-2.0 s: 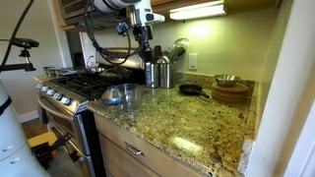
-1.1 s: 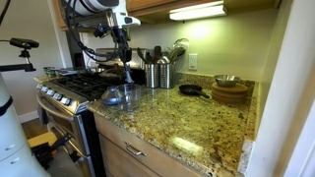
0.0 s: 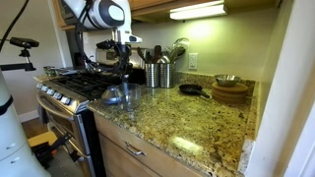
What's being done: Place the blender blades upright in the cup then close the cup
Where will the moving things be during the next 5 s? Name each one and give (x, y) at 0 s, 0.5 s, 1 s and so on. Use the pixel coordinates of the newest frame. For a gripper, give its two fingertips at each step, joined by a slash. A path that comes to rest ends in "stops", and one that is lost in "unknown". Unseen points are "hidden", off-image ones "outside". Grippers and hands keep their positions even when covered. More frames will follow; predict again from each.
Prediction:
blender blade assembly: (125, 89) (127, 94) (128, 97) (129, 99) stops
gripper: (126, 81)/(125, 81) (127, 86)/(126, 85) (128, 89)/(127, 88) (131, 91)/(130, 90) (132, 92)/(130, 91) (132, 94)/(126, 92) (133, 83)/(124, 80) (125, 76)/(116, 73) (113, 75)/(102, 73) (109, 75)/(98, 73) (110, 78)/(99, 76)

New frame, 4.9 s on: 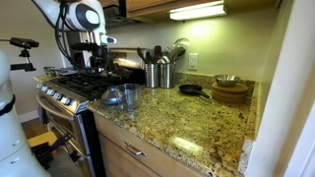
gray domed blender lid: (113, 96) (113, 96) (113, 96) (113, 96) (113, 96) (112, 95) (112, 95) (112, 94) (113, 84) (116, 75) (120, 74)
gripper: (110, 78)/(99, 76) (111, 83)/(100, 81) (113, 86)/(102, 84) (115, 86)/(103, 84) (117, 88)/(105, 87) (117, 88)/(108, 87) (117, 88)/(110, 87) (117, 87)/(110, 86) (118, 79)/(111, 78) (120, 68)/(113, 68) (128, 63)/(122, 63)

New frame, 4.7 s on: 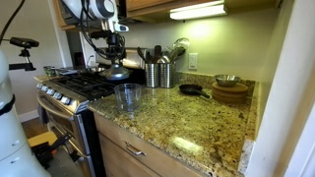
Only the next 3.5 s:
gray domed blender lid: (117, 72) (121, 75) (126, 78) (129, 81) stops
gripper: (121, 66)/(115, 65) (132, 64)/(126, 63) (138, 72)/(132, 71) (134, 74)/(129, 73) (134, 75)/(129, 74) (134, 77)/(129, 75) (132, 77)/(125, 74) (126, 71)/(118, 68)

